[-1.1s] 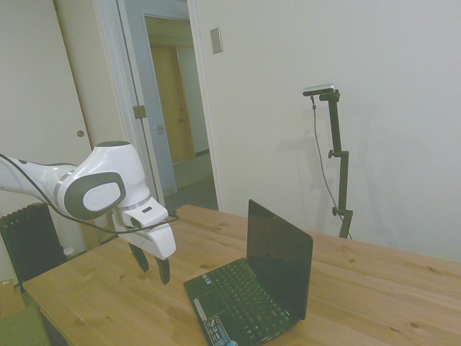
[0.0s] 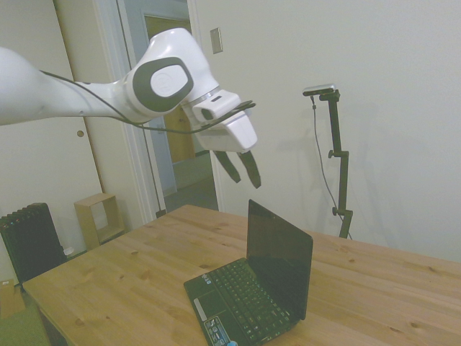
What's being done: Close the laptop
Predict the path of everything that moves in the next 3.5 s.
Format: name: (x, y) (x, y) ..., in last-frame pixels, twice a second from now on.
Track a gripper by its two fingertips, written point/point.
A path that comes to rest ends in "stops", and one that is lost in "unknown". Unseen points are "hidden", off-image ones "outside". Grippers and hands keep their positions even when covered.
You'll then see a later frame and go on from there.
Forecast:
black laptop: (255, 281) (255, 281) (255, 281) (255, 281) (255, 281) (254, 282) (252, 283) (241, 296)
robot gripper: (238, 182)/(258, 187) (281, 193)/(302, 203) (289, 213)/(309, 226) (286, 223)/(303, 236) (290, 227)/(299, 234) (285, 227)/(289, 230) (269, 221)/(272, 223) (231, 236)/(234, 237)

